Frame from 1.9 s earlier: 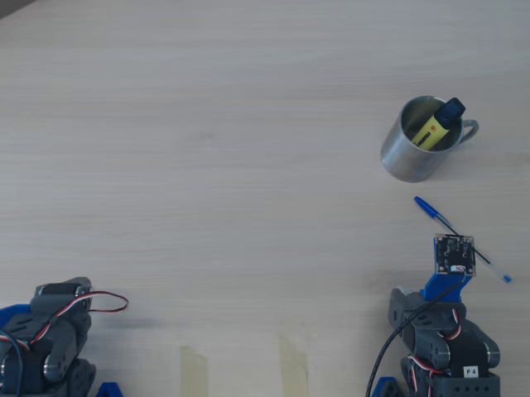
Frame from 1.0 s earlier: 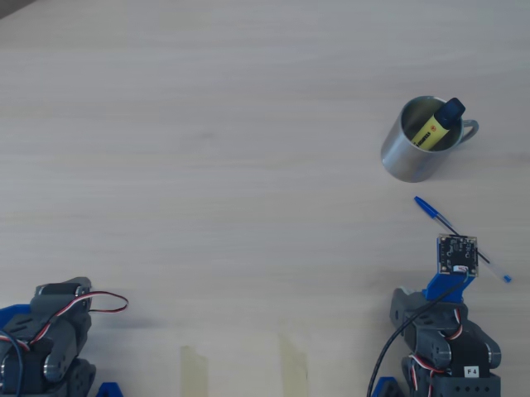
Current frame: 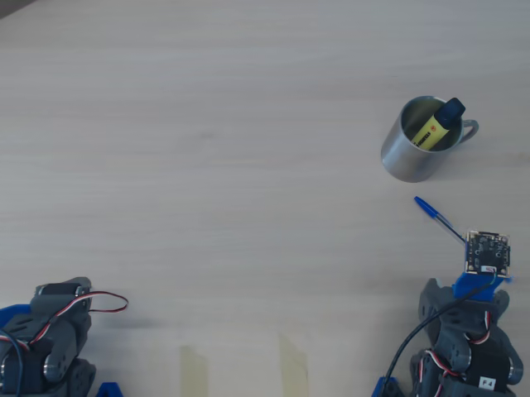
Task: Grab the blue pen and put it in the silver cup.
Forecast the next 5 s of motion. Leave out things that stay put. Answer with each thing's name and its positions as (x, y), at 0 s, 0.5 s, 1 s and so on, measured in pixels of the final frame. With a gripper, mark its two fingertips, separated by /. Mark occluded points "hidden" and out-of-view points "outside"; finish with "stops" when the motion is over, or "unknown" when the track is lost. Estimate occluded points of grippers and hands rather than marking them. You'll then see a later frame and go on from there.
gripper: (437, 274)/(475, 250) (454, 262)/(493, 236) (470, 230)/(499, 191) (456, 203)/(471, 159) (420, 187)/(427, 144) (413, 201)/(420, 159) (409, 222)/(417, 182) (418, 239)/(431, 201) (421, 244)/(436, 207) (423, 240)/(439, 203) (429, 239)/(448, 203)

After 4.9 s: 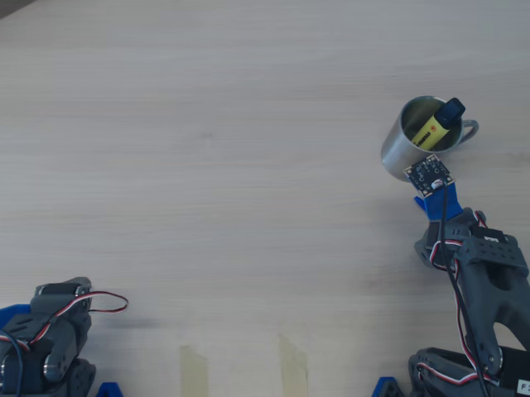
blue ballpoint pen: (463, 239) (463, 239) (458, 242) (451, 246) (443, 249) (440, 252) (444, 252) (428, 223) (403, 160) (392, 123) (437, 107)
gripper: (430, 237)/(448, 201) (431, 240)/(449, 205) (430, 240)/(440, 223) (431, 240)/(439, 224) (431, 240)/(432, 237) (431, 240)/(433, 238) (434, 235)/(436, 233) (421, 205)/(423, 203) (402, 147)/(404, 145) (393, 106)/(396, 105) (437, 96)/(440, 96)

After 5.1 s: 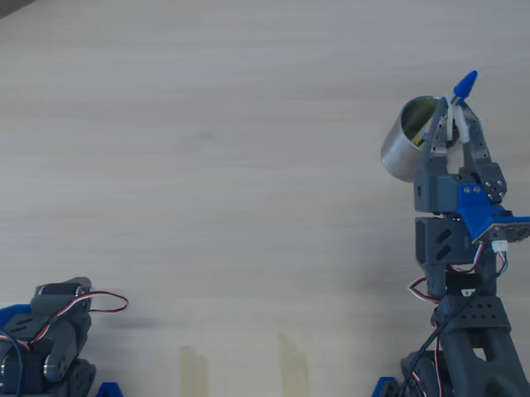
blue ballpoint pen: (449, 105) (492, 106) (489, 86) (476, 80) (463, 74) (453, 81) (452, 93) (450, 99) (446, 100) (443, 98) (439, 100)
gripper: (457, 97)/(461, 96) (499, 98)/(503, 98) (496, 76)/(500, 76) (472, 58)/(475, 57) (466, 59)/(470, 59) (457, 66)/(460, 66) (454, 80)/(457, 80) (453, 88)/(456, 87) (446, 92)/(449, 92) (443, 94)/(446, 93) (441, 95)/(449, 92)

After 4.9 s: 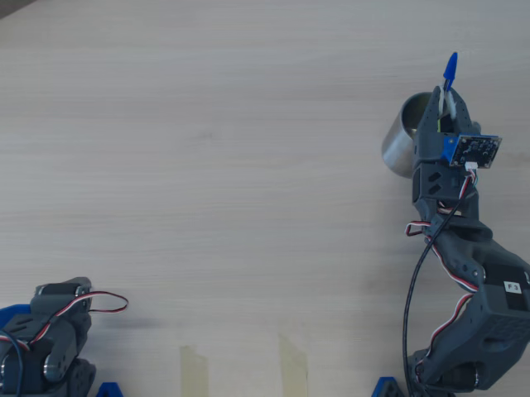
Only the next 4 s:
blue ballpoint pen: (443, 98) (425, 107) stops
gripper: (443, 94)/(446, 93) (430, 103)/(453, 91) (423, 104)/(458, 84) (423, 100)/(462, 78) (430, 152)/(472, 133) (425, 197)/(466, 181) (411, 259)/(428, 248) (397, 289)/(401, 285) (404, 289)/(408, 285)

